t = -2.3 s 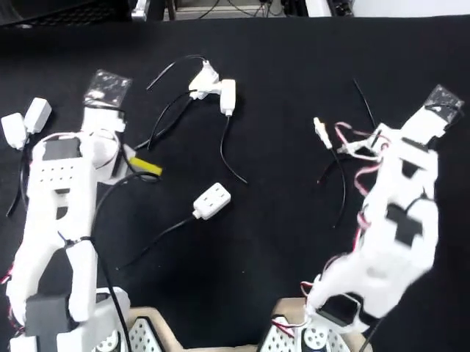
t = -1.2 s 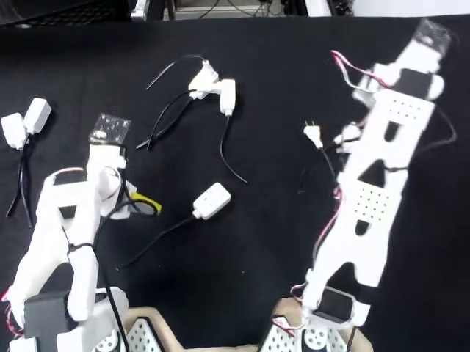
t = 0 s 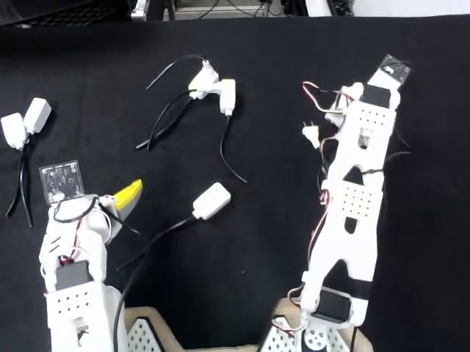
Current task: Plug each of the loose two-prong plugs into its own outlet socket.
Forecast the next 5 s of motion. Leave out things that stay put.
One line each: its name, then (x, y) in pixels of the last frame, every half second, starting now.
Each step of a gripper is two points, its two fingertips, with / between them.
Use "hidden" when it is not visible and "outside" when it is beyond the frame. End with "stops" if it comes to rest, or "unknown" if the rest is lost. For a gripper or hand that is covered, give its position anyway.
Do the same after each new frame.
white two-prong plug: (311, 135) (311, 135) (288, 136) stops
white two-prong plug: hidden (344, 130) hidden hidden hidden hidden (69, 174) stops
left gripper: (141, 180)/(142, 186) (139, 177)/(140, 183) (139, 177)/(140, 183) (97, 177)/(100, 183) (55, 194)/(62, 200) (55, 194)/(61, 199) (62, 192)/(68, 197) (68, 183)/(71, 190) (75, 175)/(75, 182) (63, 155)/(63, 162) (69, 155)/(65, 169)
right gripper: (342, 132)/(364, 138) (345, 129)/(355, 132) (292, 119)/(303, 119) (185, 133)/(194, 128) (95, 160)/(103, 151) (76, 169)/(86, 155) (121, 139)/(141, 123) (228, 139)/(246, 133) (335, 139)/(351, 142) (332, 150)/(347, 153) (332, 150)/(347, 153)

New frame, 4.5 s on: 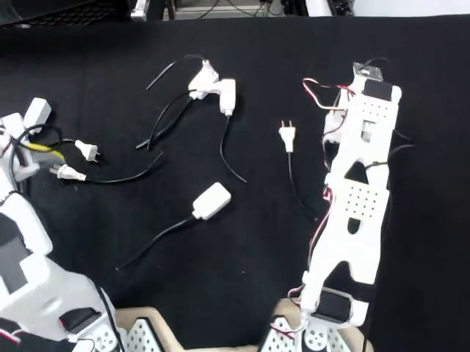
white two-prong plug: (69, 174) (69, 174) (69, 174) (70, 172) (73, 167) (74, 164) hidden hidden (157, 176) (164, 186) (165, 196)
left gripper: (63, 155)/(63, 162) (69, 155)/(65, 169) (76, 154)/(68, 176) (80, 152)/(70, 179) (82, 148)/(71, 174) (82, 149)/(71, 170) (79, 152)/(70, 161) (98, 154)/(88, 157) (144, 171)/(132, 167) (173, 186)/(160, 179) (177, 194)/(163, 186)
right gripper: (332, 150)/(347, 153) (332, 150)/(347, 153) (332, 150)/(347, 153) (332, 150)/(347, 153) (332, 150)/(347, 153) (332, 150)/(347, 153) (332, 150)/(347, 153) (332, 150)/(347, 153) (332, 150)/(347, 153) (337, 151)/(351, 153) (295, 140)/(310, 139)

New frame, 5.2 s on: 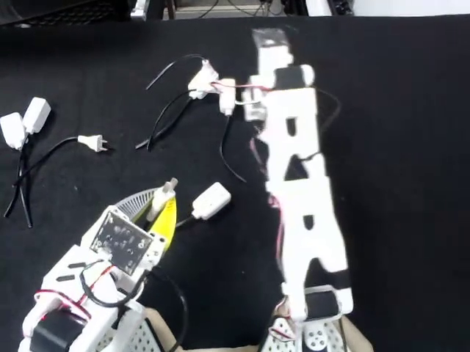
white two-prong plug: (162, 198) (172, 197) (182, 197) (187, 201) (187, 203) (185, 200) (184, 196) (189, 201) (189, 208) (185, 210) (182, 209)
left gripper: (175, 196)/(161, 188) (185, 195)/(170, 188) (195, 194)/(179, 187) (199, 199)/(184, 191) (199, 200)/(184, 192) (197, 198)/(182, 191) (195, 194)/(181, 188) (200, 199)/(186, 192) (201, 205)/(186, 198) (197, 208)/(183, 200) (194, 207)/(180, 200)
right gripper: (266, 132)/(281, 130) (247, 136)/(262, 132) (229, 139)/(244, 133) (209, 183)/(222, 174) (199, 200)/(210, 190) (199, 202)/(210, 192) (208, 205)/(218, 194) (208, 206)/(218, 196) (201, 208)/(211, 198) (197, 210)/(208, 200) (197, 210)/(207, 200)

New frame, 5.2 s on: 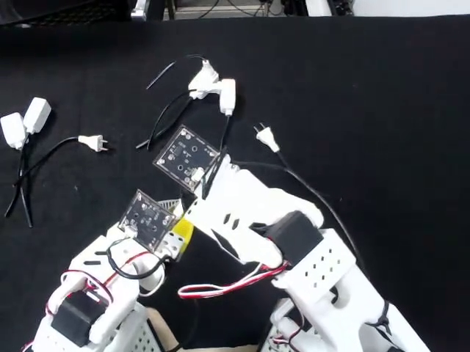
white two-prong plug: (181, 208) (179, 207) (166, 193) (165, 181) (157, 176) hidden hidden hidden hidden hidden hidden
left gripper: (193, 206)/(179, 199) (192, 205)/(178, 198) (180, 190)/(165, 183) (176, 179)/(161, 173) (166, 176)/(152, 171) (167, 175)/(153, 170) (174, 180)/(162, 174) (178, 184)/(166, 176) (182, 186)/(171, 176) (187, 185)/(177, 175) (181, 183)/(172, 171)
right gripper: (197, 210)/(207, 200) (197, 210)/(207, 200) (187, 214)/(198, 203) (201, 205)/(213, 195) (237, 191)/(249, 184) (258, 189)/(270, 184) (262, 192)/(274, 186) (265, 191)/(277, 186) (267, 190)/(279, 185) (272, 187)/(283, 183) (274, 186)/(286, 183)

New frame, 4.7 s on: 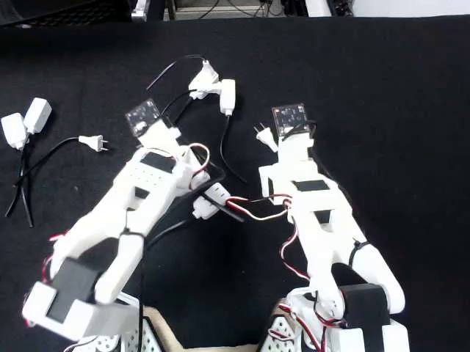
white outlet socket: (211, 201) (211, 201) (211, 201) (211, 201) (211, 201) (211, 201) (211, 201) (213, 205) (214, 208) (212, 211) (205, 219)
left gripper: (189, 185)/(179, 174) (175, 182)/(167, 169) (191, 179)/(182, 166) (205, 178)/(196, 166) (218, 188)/(209, 176) (219, 190)/(210, 178) (218, 191)/(211, 178) (219, 195)/(212, 182) (220, 198)/(213, 185) (218, 201)/(211, 188) (213, 209)/(205, 197)
right gripper: (274, 186)/(286, 183) (274, 186)/(286, 183) (286, 184)/(298, 181) (302, 181)/(314, 181) (323, 180)/(335, 182) (333, 182)/(345, 184) stops

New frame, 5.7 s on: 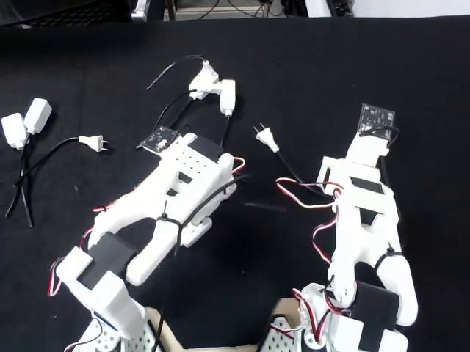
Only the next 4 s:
white two-prong plug: hidden (210, 260) (214, 253) (251, 217) (235, 204) (203, 199) (162, 169) (73, 216) (71, 229)
white outlet socket: (195, 230) (188, 250) hidden hidden hidden hidden hidden hidden hidden
left gripper: (206, 220)/(196, 209) (205, 259)/(211, 246) (208, 260)/(218, 247) (246, 223)/(255, 210) (231, 210)/(238, 197) (200, 206)/(205, 192) (159, 176)/(162, 161) (71, 224)/(70, 208) (74, 238)/(70, 222)

